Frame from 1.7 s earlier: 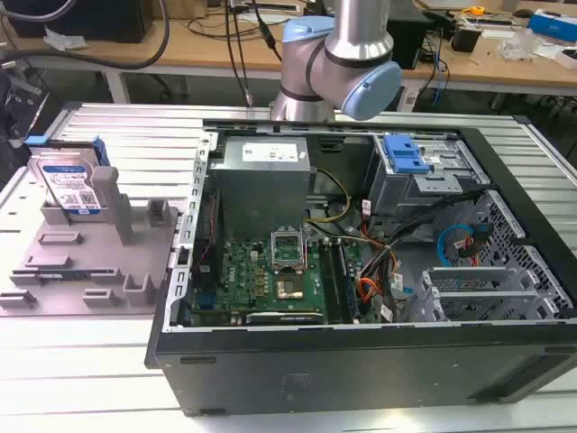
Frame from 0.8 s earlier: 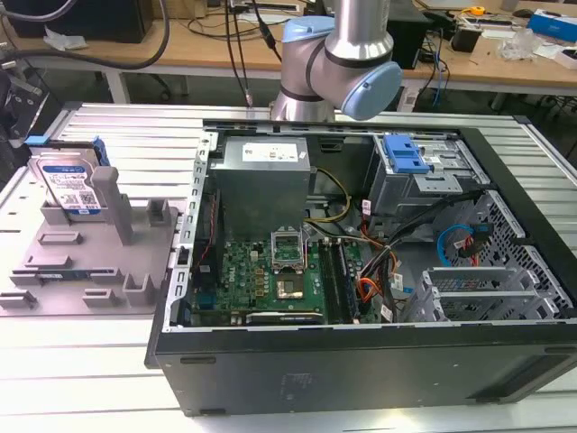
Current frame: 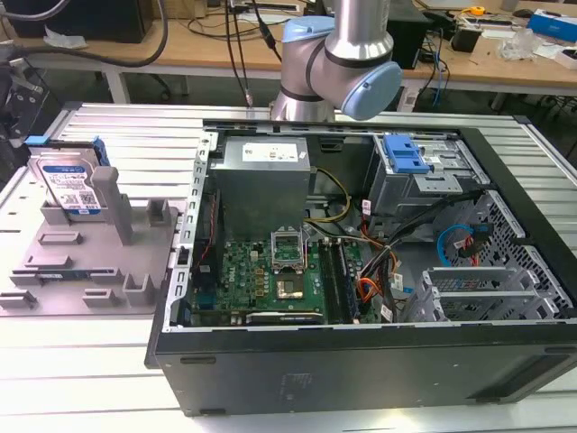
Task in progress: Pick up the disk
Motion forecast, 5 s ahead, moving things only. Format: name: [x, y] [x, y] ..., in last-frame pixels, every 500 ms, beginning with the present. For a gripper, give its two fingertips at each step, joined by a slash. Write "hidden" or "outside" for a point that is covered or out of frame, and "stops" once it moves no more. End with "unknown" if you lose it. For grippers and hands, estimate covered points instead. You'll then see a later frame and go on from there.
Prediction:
black two-finger gripper: [12, 176]/[29, 159] [12, 174]/[29, 158] [12, 171]/[30, 158] [15, 167]/[31, 155] [20, 162]/[34, 150] [28, 158]/[38, 146] [38, 153]/[42, 142] [38, 153]/[43, 142] [36, 153]/[41, 142] stops

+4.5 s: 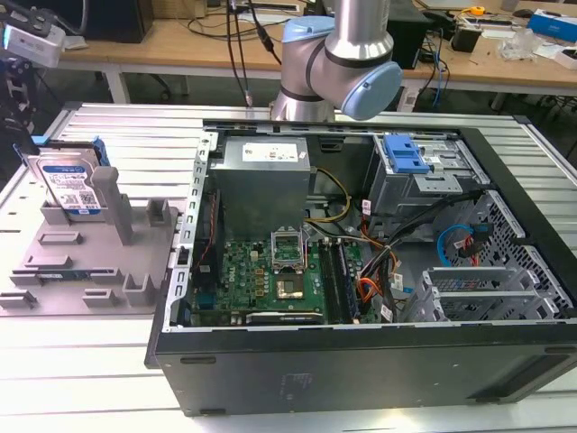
black two-finger gripper: [33, 153]/[39, 142] [31, 154]/[38, 143] [29, 156]/[37, 144] [27, 157]/[35, 145] [25, 157]/[39, 139] [22, 152]/[44, 130] [23, 134]/[50, 118] [17, 138]/[45, 121] [15, 141]/[42, 124] stops

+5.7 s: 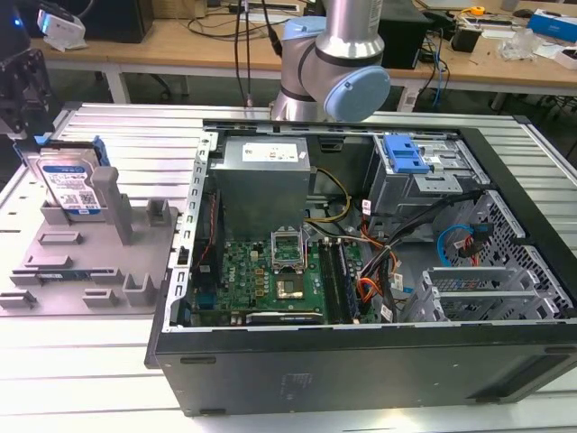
black two-finger gripper: [29, 152]/[47, 133] [31, 155]/[49, 135] [33, 158]/[50, 137] [35, 161]/[51, 140] [37, 164]/[53, 143] [39, 166]/[54, 146] [40, 169]/[55, 148] [41, 168]/[53, 151] [43, 168]/[52, 154] stops

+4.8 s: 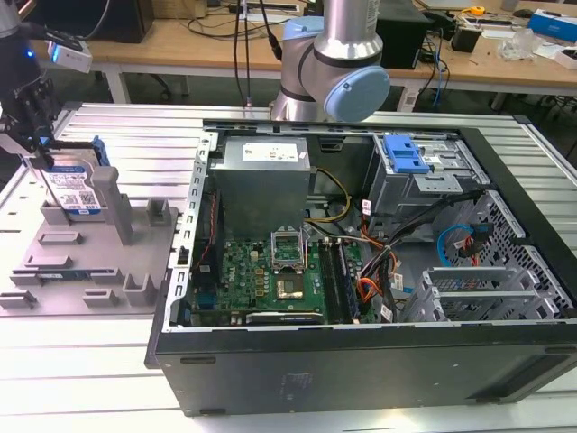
hard disk in blue caddy: [70, 180] [70, 180] [70, 179] [67, 174] [64, 166] [57, 154] [50, 136] [42, 113] [34, 91] [27, 74] [24, 66]
black two-finger gripper: [44, 168]/[50, 156] [44, 168]/[50, 156] [43, 167]/[49, 155] [40, 162]/[46, 150] [35, 154]/[42, 142] [27, 138]/[33, 126] outside outside outside outside outside

